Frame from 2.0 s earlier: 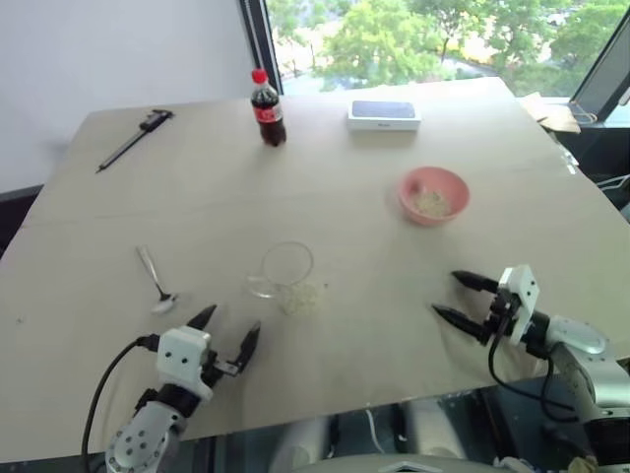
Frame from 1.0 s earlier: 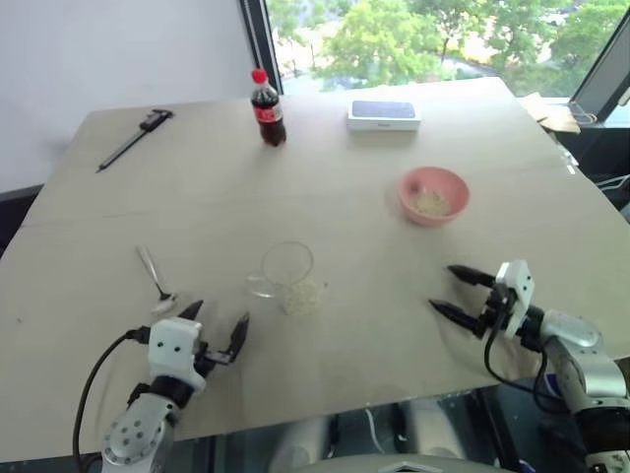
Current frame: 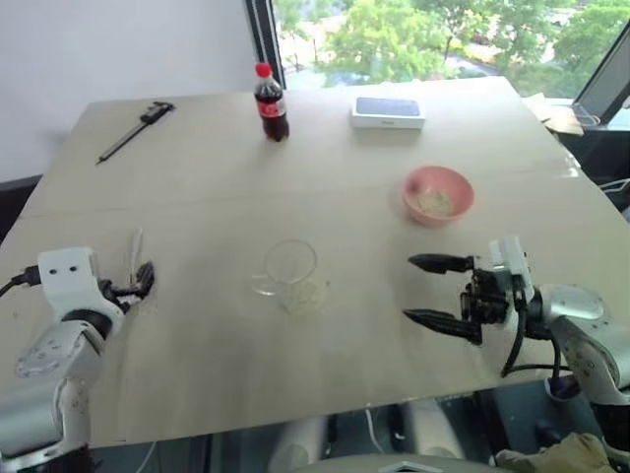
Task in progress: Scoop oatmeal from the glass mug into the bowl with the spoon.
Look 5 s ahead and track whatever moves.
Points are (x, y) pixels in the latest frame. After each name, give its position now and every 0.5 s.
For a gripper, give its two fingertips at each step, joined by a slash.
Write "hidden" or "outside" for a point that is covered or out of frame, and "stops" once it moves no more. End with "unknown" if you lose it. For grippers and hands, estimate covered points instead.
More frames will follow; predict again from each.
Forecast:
metal spoon: (133, 272) (134, 271) (131, 262) (150, 231) (213, 193) (276, 154) (312, 138) (350, 123) (388, 107) (420, 105) (430, 120)
glass mug: (292, 278) (290, 278) (287, 278) (286, 278) (283, 280) stops
left gripper: (104, 279)/(151, 261) (117, 281)/(146, 275) (131, 267)/(137, 268) (149, 237)/(155, 239) (210, 198)/(215, 201) (270, 158)/(275, 163) (264, 172)/(273, 181) (231, 210)/(247, 223) (198, 247)/(220, 265) (227, 282)/(247, 304) (235, 264)/(254, 287)
right gripper: (402, 311)/(408, 259) (397, 313)/(401, 259) (397, 297)/(404, 247) (378, 248)/(388, 210) (332, 179)/(343, 160) (287, 110)/(298, 110) (309, 90)/(317, 92) (355, 78)/(362, 80) (402, 66)/(408, 68) (434, 67)/(440, 68) (443, 83)/(449, 84)

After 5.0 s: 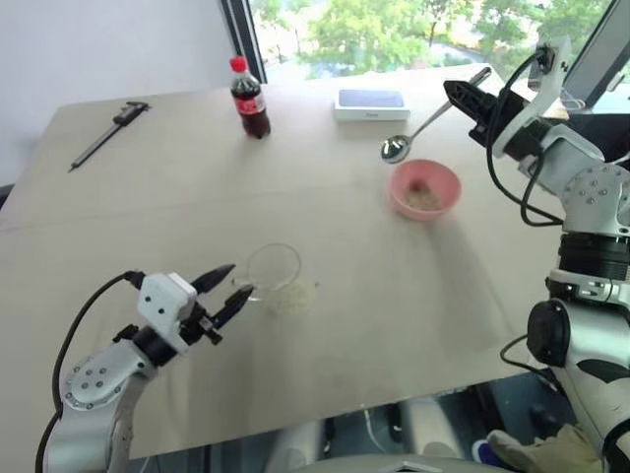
metal spoon: (430, 120) (429, 123) (411, 112) (367, 125) (339, 157) (311, 190) (319, 187) (330, 184) (347, 174) (370, 155) (381, 143)
glass mug: (279, 282) (270, 295) (267, 238) (283, 218) (294, 208) (304, 197) (307, 197) (312, 198) (317, 196) (325, 193) (335, 184)
left gripper: (235, 264)/(254, 287) (247, 260)/(252, 263) (235, 212)/(240, 216) (256, 190)/(261, 194) (269, 178)/(274, 182) (282, 166)/(287, 170) (284, 166)/(289, 170) (286, 166)/(291, 170) (291, 165)/(296, 169) (299, 163)/(304, 166) (306, 156)/(312, 160)
right gripper: (443, 83)/(449, 84) (442, 87)/(448, 87) (425, 73)/(431, 74) (374, 86)/(380, 85) (336, 128)/(341, 125) (298, 169)/(302, 164) (313, 162)/(318, 157) (335, 154)/(339, 150) (360, 144)/(366, 141) (386, 129)/(392, 126) (403, 116)/(409, 113)

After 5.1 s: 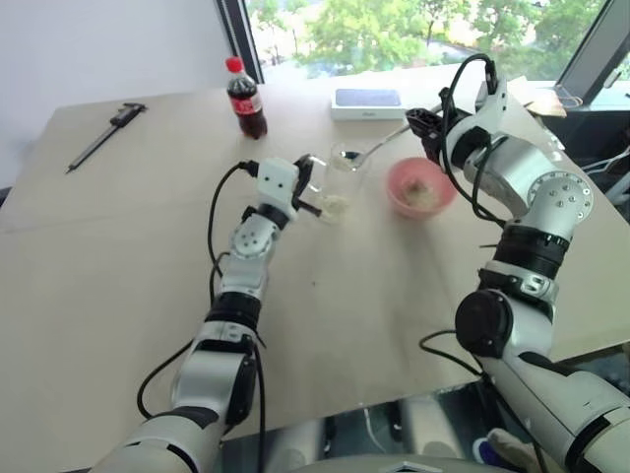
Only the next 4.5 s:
metal spoon: (383, 141) (396, 127) (454, 117) (456, 152) (440, 131) (376, 132) (329, 184) (321, 205) stops
glass mug: (338, 182) (340, 181) (330, 185) (312, 186) (311, 192) (313, 199) (313, 205) (314, 209) stops
left gripper: (307, 155)/(313, 159) (306, 154)/(312, 158) (295, 159)/(301, 162) (278, 164)/(283, 167) (277, 170)/(283, 173) (280, 175)/(287, 178) (281, 183)/(288, 186) (273, 194)/(287, 199) (262, 208)/(286, 216) (256, 224)/(285, 235)
right gripper: (406, 113)/(411, 110) (419, 100)/(425, 97) (477, 94)/(483, 91) (471, 119)/(475, 115) (445, 100)/(451, 98) (383, 93)/(389, 92) (344, 101)/(369, 103) (356, 97)/(393, 99) (377, 105)/(412, 105) (398, 130)/(433, 122)

